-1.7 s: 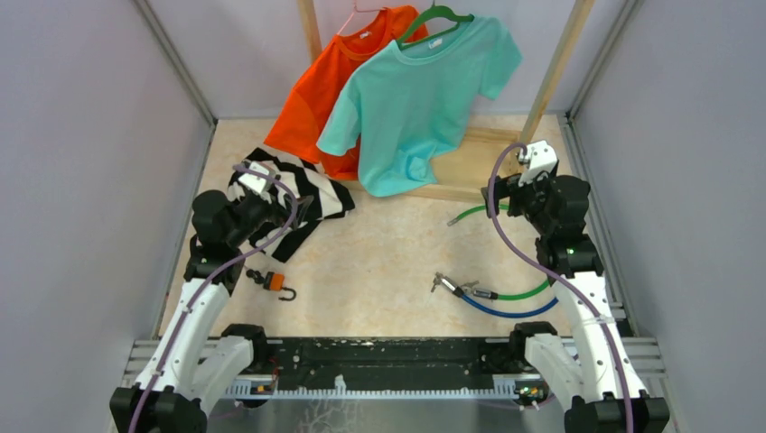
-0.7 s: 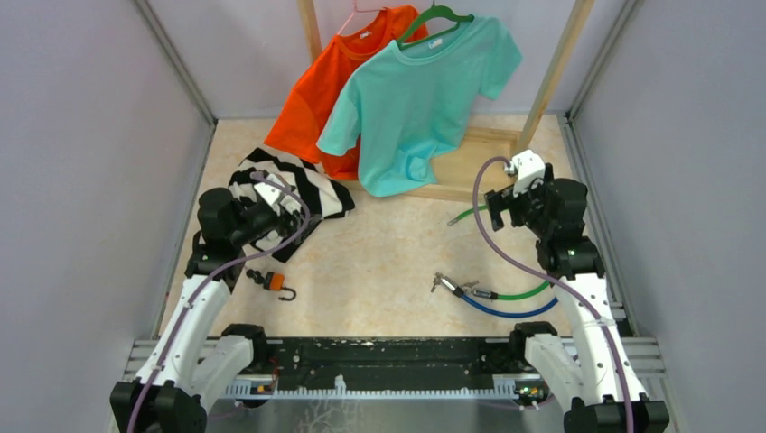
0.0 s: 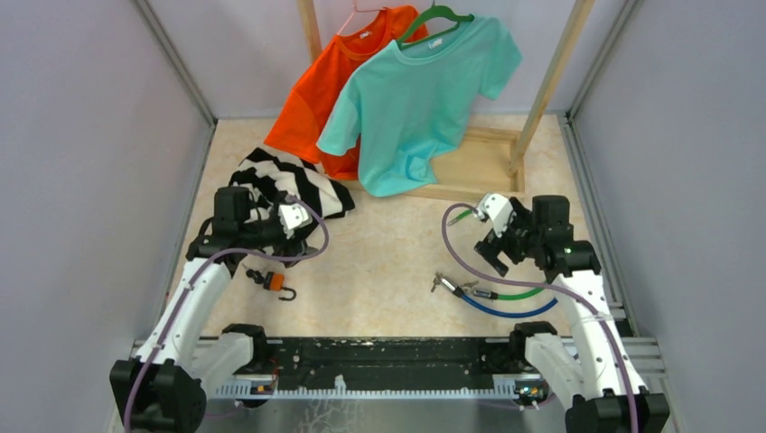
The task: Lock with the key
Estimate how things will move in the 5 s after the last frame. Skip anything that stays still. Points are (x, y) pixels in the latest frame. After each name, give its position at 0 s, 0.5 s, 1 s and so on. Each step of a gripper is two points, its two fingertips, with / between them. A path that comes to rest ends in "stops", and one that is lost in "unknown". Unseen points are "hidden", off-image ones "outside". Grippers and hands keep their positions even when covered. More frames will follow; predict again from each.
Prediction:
green cable lock: (515, 252) (515, 252) (515, 252) (498, 241) (478, 230) (469, 226) (469, 228) (469, 229) (458, 235) (444, 240) (441, 234)
small metal keys: (469, 286) (468, 286) (466, 284) (443, 245) (421, 205) (414, 190) (414, 194) (414, 200) (410, 190) (409, 177) (412, 166)
robot's left gripper: (304, 216)/(317, 248) (317, 214)/(329, 245) (329, 216)/(339, 248) (336, 197)/(350, 226) (377, 167)/(395, 180) (404, 189)/(418, 188) (412, 195)/(418, 193) (415, 199)/(418, 198) (411, 197)/(413, 196) (411, 186)/(412, 187) (407, 179)/(408, 179)
robot's right gripper: (485, 257)/(507, 228) (485, 303)/(495, 277) (481, 297)/(486, 281) (455, 254)/(458, 248) (420, 203)/(424, 199) (414, 194)/(417, 191) (413, 200)/(417, 197) (412, 204)/(416, 200) (412, 211)/(427, 193) (410, 244)/(416, 228) (400, 232)/(400, 231)

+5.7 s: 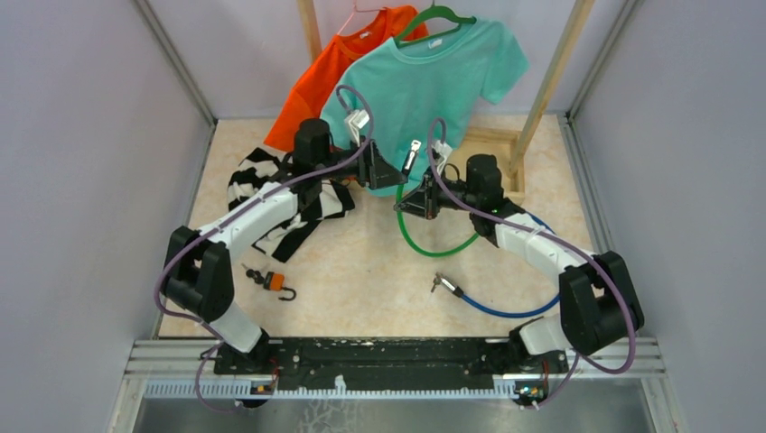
green cable lock: (440, 213) (439, 214) (436, 215) (434, 216) (413, 217) (398, 221) (401, 225) (406, 228) (406, 229) (407, 230) (412, 229)
small metal keys: (415, 144) (411, 148) (409, 151) (406, 154) (390, 152) (381, 157) (393, 170) (403, 181) stops
robot's left gripper: (399, 174)/(407, 178) (403, 170)/(412, 175) (407, 176)/(412, 178) (407, 177)/(410, 180) (376, 174)/(378, 177) (372, 180)/(373, 184) (382, 193)/(383, 198) (388, 201)/(388, 207) (388, 202)/(388, 207) (387, 202)/(387, 208) (380, 187)/(384, 205)
robot's right gripper: (395, 205)/(396, 204) (393, 207)/(393, 207) (393, 208)/(393, 207) (392, 210)/(397, 204) (444, 191)/(461, 179) (452, 203)/(469, 196) (400, 185)/(410, 165) (388, 192)/(389, 178) (386, 196)/(386, 186) (385, 196)/(385, 191) (386, 187)/(387, 184)

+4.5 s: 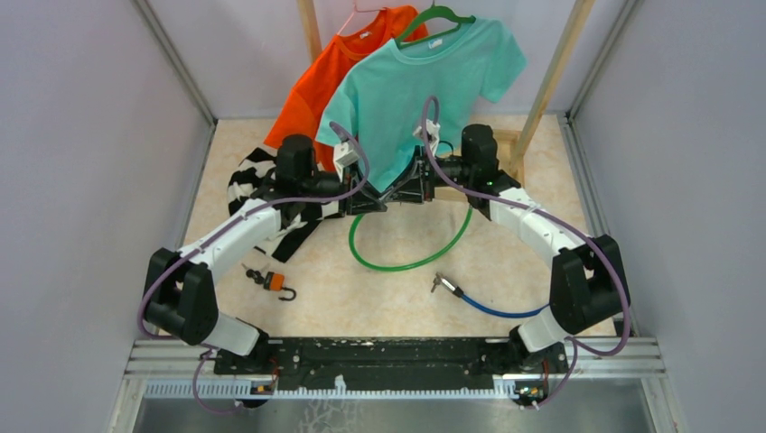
small metal keys: (402, 183) (399, 178) (399, 179) (399, 180) (399, 180) (396, 178) (388, 170) (385, 167) stops
robot's left gripper: (387, 202)/(387, 208) (380, 187)/(383, 205) (387, 190)/(389, 201) (386, 190)/(389, 203) (387, 195)/(388, 200) (375, 192)/(377, 197) stops
robot's right gripper: (385, 196)/(385, 191) (385, 187)/(387, 183) (386, 188)/(388, 184) (386, 187)/(388, 184) (386, 188)/(388, 185) (413, 178)/(426, 164) (451, 219)/(474, 213) (458, 229)/(476, 227) (459, 230)/(471, 229) (462, 234)/(468, 234) (458, 207)/(461, 207)

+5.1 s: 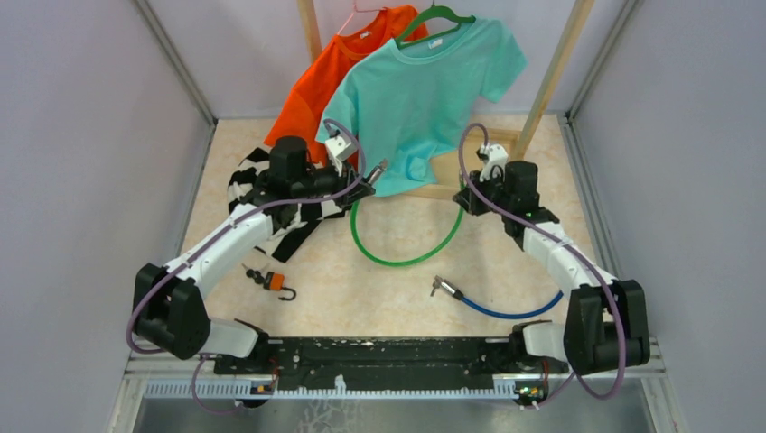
green cable lock: (402, 218) (392, 213) (386, 213) (385, 216) (383, 217) (382, 219) (383, 221) (382, 221) (380, 225) (383, 225) (387, 221)
robot's left gripper: (372, 185)/(375, 189) (378, 173)/(381, 177) (382, 172)/(385, 176) (382, 176)/(385, 179) (382, 175)/(385, 179) (383, 179)/(385, 182) stops
robot's right gripper: (456, 196)/(458, 196) (427, 177)/(429, 174) (411, 190)/(413, 188) (405, 191)/(407, 188) (403, 193)/(404, 191) (401, 197)/(403, 195) (402, 198)/(403, 195) (401, 198)/(402, 195) (397, 203)/(399, 200) (399, 203)/(400, 200) (398, 195)/(400, 192)

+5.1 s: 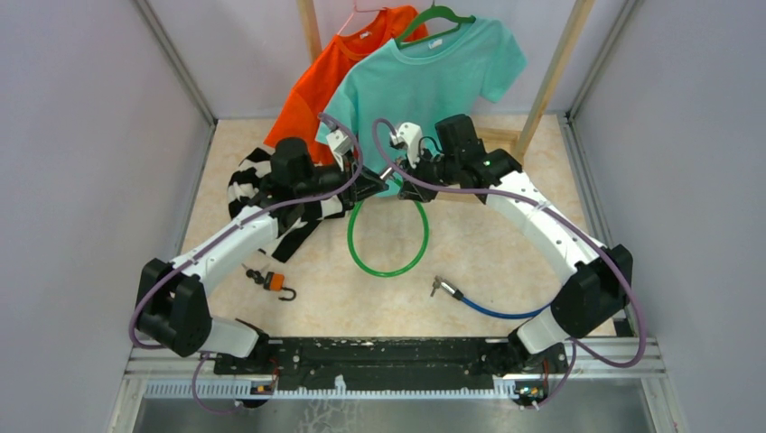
green cable lock: (388, 220) (391, 225) (396, 236) stops
small metal keys: (395, 164) (396, 166) (395, 188) (396, 196) (397, 199) (396, 199) (396, 197) (398, 198) (398, 201) stops
robot's left gripper: (386, 181)/(389, 185) (385, 186)/(387, 191) (388, 205)/(389, 209) (391, 211)/(392, 216) (393, 213)/(394, 224) (392, 207)/(395, 225) (393, 203)/(397, 219) (395, 210)/(396, 216) (396, 207)/(396, 214) (394, 217)/(394, 225) (394, 216)/(394, 223)
robot's right gripper: (398, 194)/(400, 192) (399, 196)/(400, 193) (401, 210)/(402, 206) (402, 215)/(403, 211) (400, 216)/(401, 213) (399, 216)/(400, 212) (399, 214)/(400, 211) (399, 216)/(400, 212) (399, 213)/(400, 209) (399, 221)/(399, 217) (400, 231)/(402, 216)

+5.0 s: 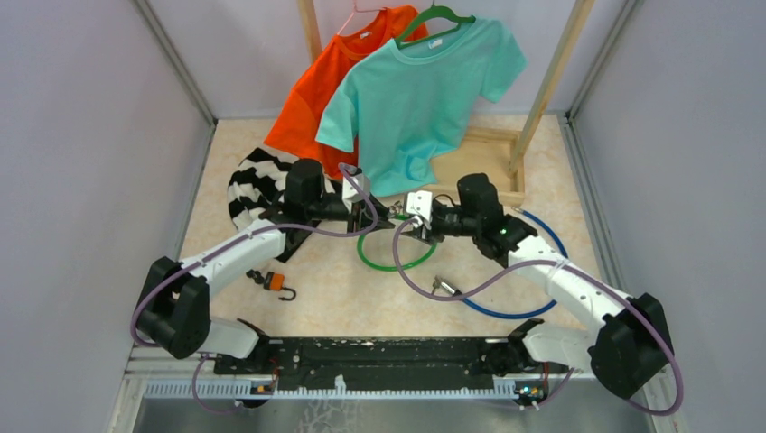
robot's right gripper: (401, 232)/(402, 216) (406, 214)/(411, 193) (395, 209)/(400, 195) (392, 201)/(396, 192) (392, 201)/(395, 194) (392, 203)/(394, 198) (391, 205)/(391, 203) (397, 210)/(399, 197) (397, 216)/(398, 205) (394, 212)/(394, 207) (393, 209)/(393, 207)

